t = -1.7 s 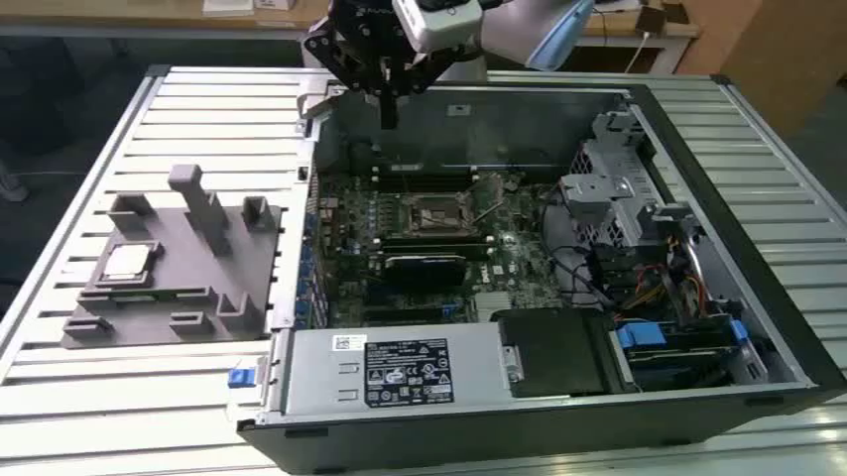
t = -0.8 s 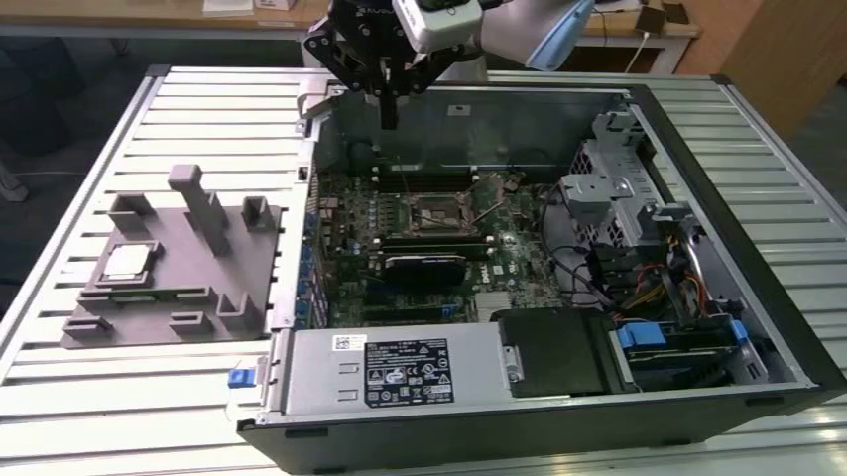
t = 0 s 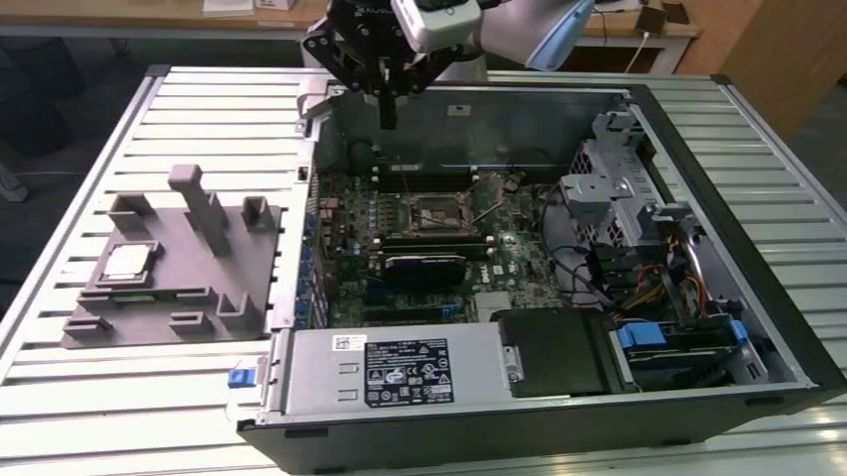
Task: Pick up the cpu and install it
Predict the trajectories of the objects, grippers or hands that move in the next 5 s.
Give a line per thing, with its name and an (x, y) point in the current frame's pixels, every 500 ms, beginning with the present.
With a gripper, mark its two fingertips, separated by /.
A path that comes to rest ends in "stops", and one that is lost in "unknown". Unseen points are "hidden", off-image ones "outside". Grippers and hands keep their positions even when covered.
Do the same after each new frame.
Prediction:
gripper: (391, 137)/(391, 137) (387, 137)/(386, 137) (380, 137)/(379, 137) (373, 137)/(373, 137) (367, 137)/(366, 137) (359, 137)/(359, 137) (353, 137)/(352, 137) (347, 137)/(346, 137) (340, 137)/(339, 137) (333, 137)/(332, 137) (327, 137)/(327, 137)

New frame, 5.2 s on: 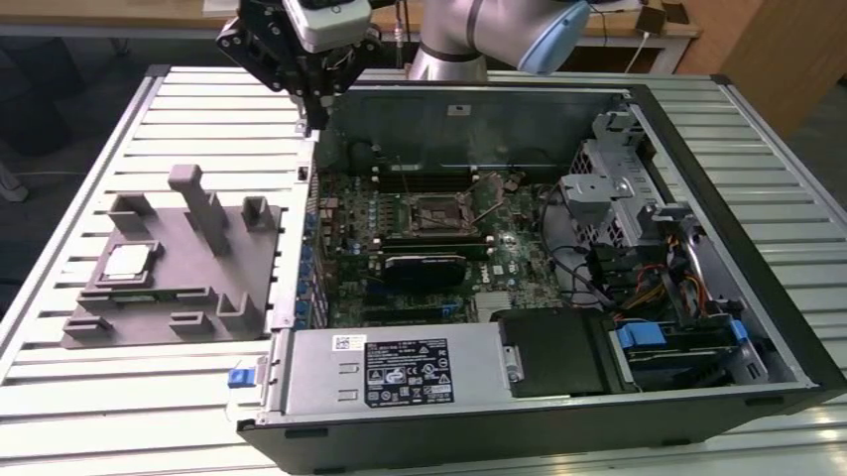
gripper: (325, 137)/(325, 137) (319, 137)/(319, 137) (313, 137)/(313, 137) (307, 137)/(306, 137) (300, 137)/(300, 137) (294, 137)/(293, 137) (288, 137)/(287, 137) (282, 137)/(282, 137) (277, 137)/(276, 137) (271, 137)/(271, 137) (265, 138)/(264, 138)

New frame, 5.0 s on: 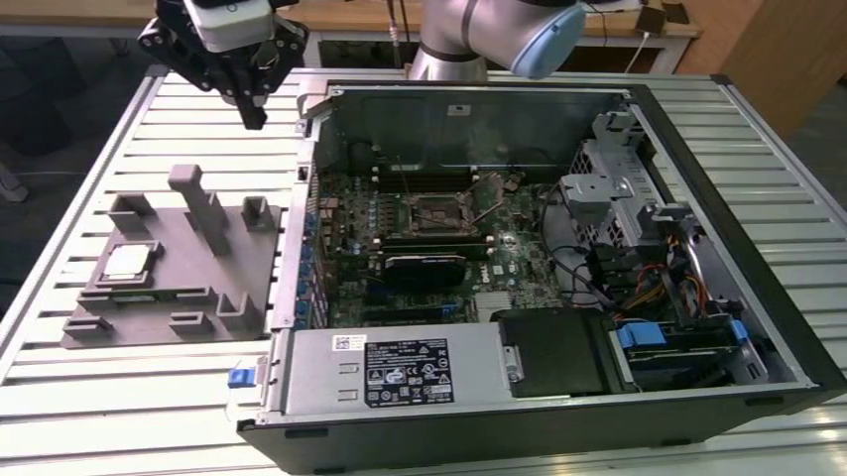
gripper: (265, 138)/(264, 138) (258, 138)/(258, 138) (253, 138)/(252, 138) (247, 138)/(246, 138) (241, 138)/(240, 138) (236, 139)/(235, 139) (231, 139)/(231, 139) (225, 139)/(225, 139) (220, 140)/(219, 140) (214, 141)/(213, 141) (207, 143)/(206, 143)

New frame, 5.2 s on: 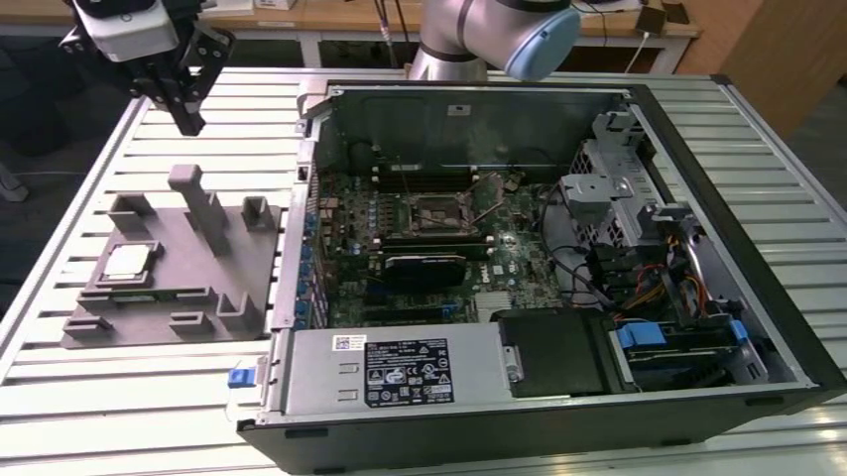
gripper: (205, 143)/(204, 143) (199, 146)/(199, 146) (195, 148)/(194, 148) (190, 150)/(189, 150) (183, 152)/(182, 152) (175, 154)/(174, 154) (170, 158)/(169, 158) (166, 163)/(165, 163) (161, 166)/(160, 166) (154, 169)/(153, 169) (148, 172)/(147, 172)

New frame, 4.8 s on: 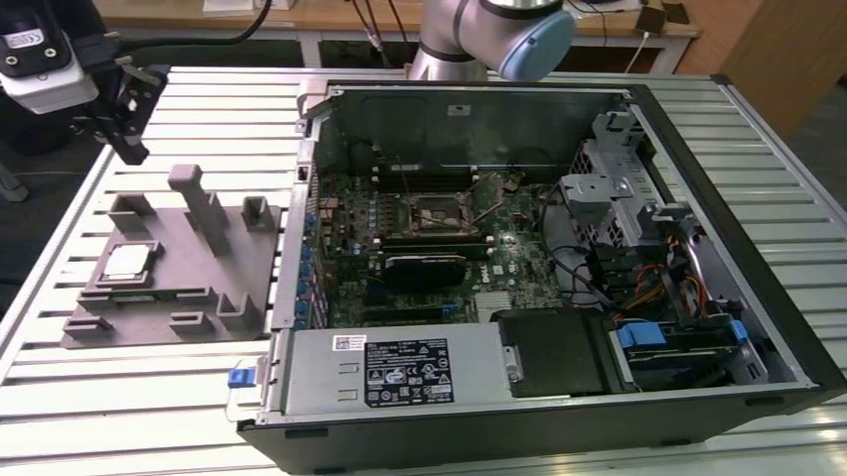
gripper: (150, 171)/(149, 171) (145, 174)/(145, 174) (142, 179)/(141, 179) (141, 184)/(140, 184) (139, 189)/(138, 189) (137, 193)/(136, 193) (135, 195)/(135, 195) stops

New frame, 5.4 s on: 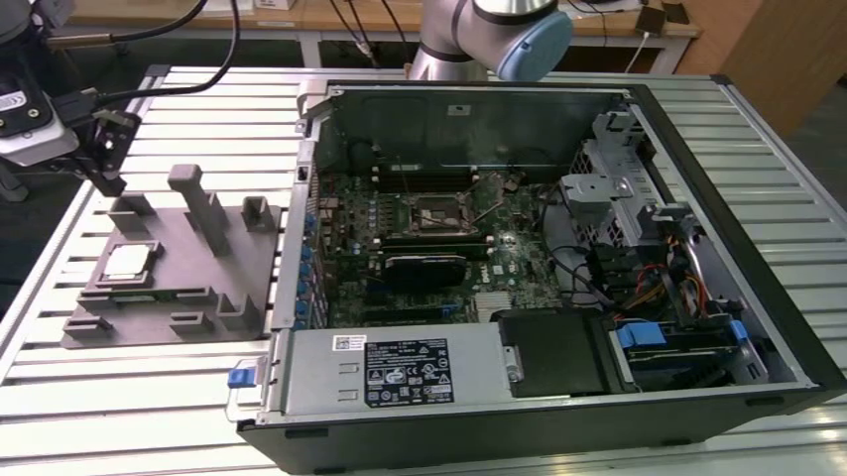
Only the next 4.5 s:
gripper: (129, 200)/(128, 200) (128, 201)/(127, 201) (127, 203)/(127, 203) (127, 205)/(126, 205) (124, 208)/(124, 208) (121, 211)/(121, 211) (120, 214)/(119, 214) (119, 218)/(119, 218) (119, 222)/(119, 222) (118, 226)/(118, 226)

